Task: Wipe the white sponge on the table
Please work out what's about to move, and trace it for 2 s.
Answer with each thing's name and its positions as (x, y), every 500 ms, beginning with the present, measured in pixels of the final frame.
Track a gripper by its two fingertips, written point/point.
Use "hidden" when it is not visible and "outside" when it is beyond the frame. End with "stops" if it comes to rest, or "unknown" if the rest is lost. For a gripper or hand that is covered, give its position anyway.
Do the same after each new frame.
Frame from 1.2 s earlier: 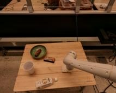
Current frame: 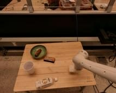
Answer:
white sponge: (73, 69) (77, 63) (73, 64) (70, 64) (67, 64)
robot's right gripper: (77, 68)/(77, 67) (80, 63)/(80, 62) (75, 64)/(75, 63) (69, 62)/(69, 61) (68, 63)/(68, 62)

